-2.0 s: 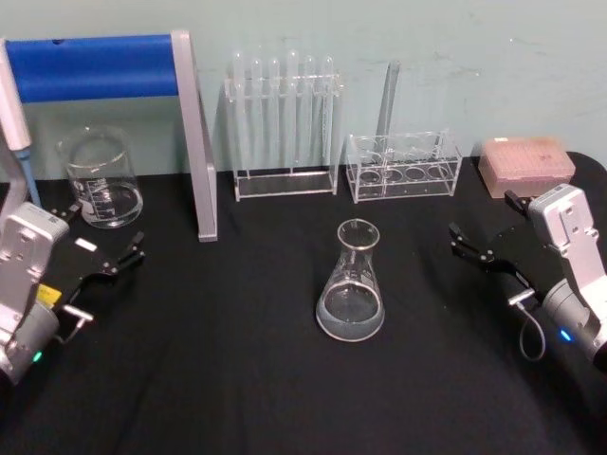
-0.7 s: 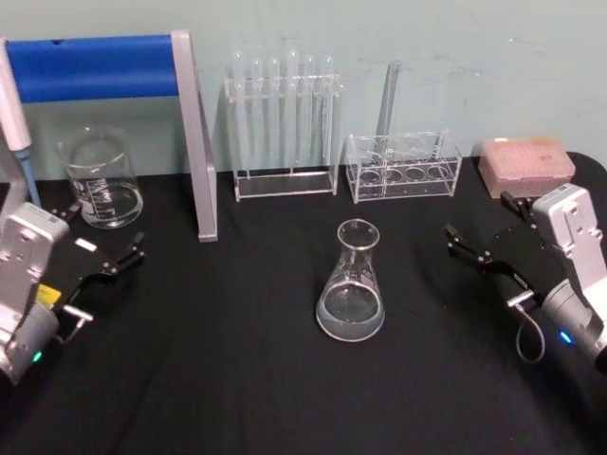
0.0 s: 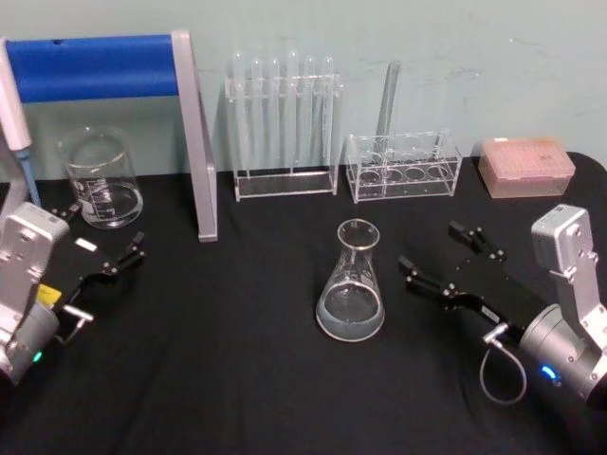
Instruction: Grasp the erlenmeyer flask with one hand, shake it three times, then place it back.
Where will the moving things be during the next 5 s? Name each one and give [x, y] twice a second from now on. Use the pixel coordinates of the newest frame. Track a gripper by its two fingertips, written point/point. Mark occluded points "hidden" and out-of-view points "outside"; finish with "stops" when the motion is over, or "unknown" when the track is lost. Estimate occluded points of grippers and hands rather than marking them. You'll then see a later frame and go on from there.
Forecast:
glass erlenmeyer flask: [352, 283] [352, 283] [352, 283] [352, 283] [352, 283] [352, 283] [352, 283] [356, 269] [365, 234] stops
robot's right gripper: [405, 260]/[454, 227] [377, 274]/[422, 237] [351, 272]/[394, 233] [334, 264]/[376, 227] [327, 259]/[368, 222] [329, 257]/[367, 224] [338, 248]/[358, 232] [340, 240]/[360, 224] [352, 194]/[374, 178] [358, 186]/[381, 170] [357, 190]/[379, 174]

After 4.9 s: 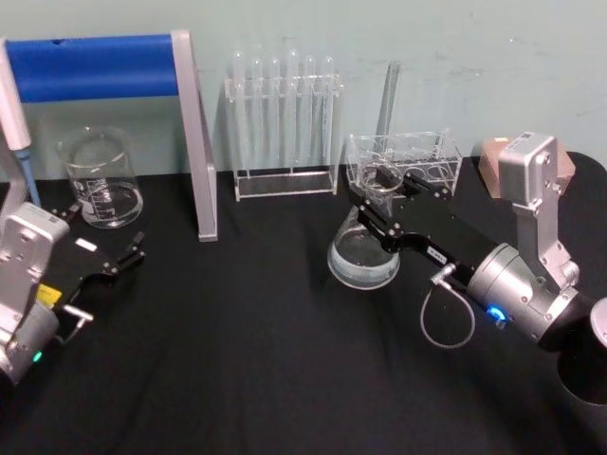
glass erlenmeyer flask: [368, 229] [361, 233] [314, 263] [280, 293] [315, 262] [377, 221] [412, 202] [376, 219] [317, 255] [313, 259] [348, 234]
robot's right gripper: [357, 189]/[380, 173] [349, 194]/[372, 178] [299, 225]/[320, 205] [255, 263]/[274, 239] [295, 225]/[316, 205] [369, 176]/[393, 161] [411, 159]/[436, 147] [364, 177]/[387, 163] [291, 225]/[312, 204] [276, 239]/[296, 216] [334, 193]/[356, 176]

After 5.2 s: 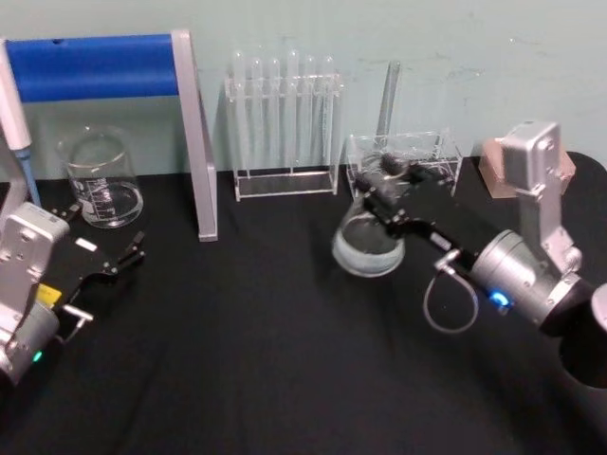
glass erlenmeyer flask: [373, 216] [426, 191] [385, 210] [343, 228] [303, 259] [302, 268] [349, 234] [395, 205] [430, 193] [424, 197] [400, 208]
robot's right gripper: [360, 177]/[383, 162] [421, 149]/[445, 138] [413, 152]/[437, 140] [332, 188]/[354, 170] [287, 221]/[308, 199] [273, 239]/[293, 216] [325, 199]/[346, 180] [385, 163]/[408, 149] [428, 151]/[452, 139] [416, 156]/[439, 144] [372, 172]/[395, 158]

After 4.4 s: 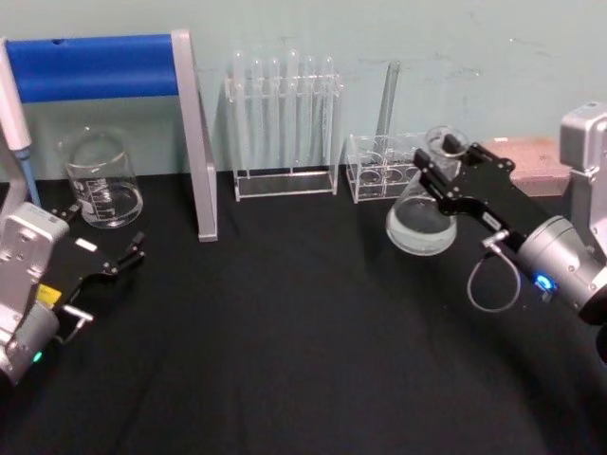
glass erlenmeyer flask: [429, 194] [405, 206] [381, 218] [364, 234] [356, 257] [351, 270] [349, 279] stops
robot's right gripper: [422, 154]/[446, 142] [378, 171]/[401, 157] [359, 177]/[381, 162] [356, 193]/[377, 178] [345, 220]/[366, 205] [339, 233]/[360, 218] [337, 242]/[356, 226] [335, 245]/[355, 230] [335, 245]/[355, 230] [326, 252]/[365, 222] [325, 255]/[368, 221]

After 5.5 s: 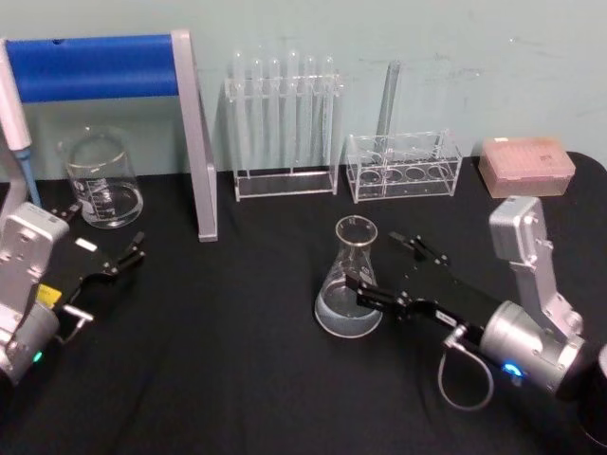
robot's right gripper: [351, 274]/[393, 238] [395, 274]/[438, 238] [427, 232]/[478, 203] [437, 222]/[490, 192] stops

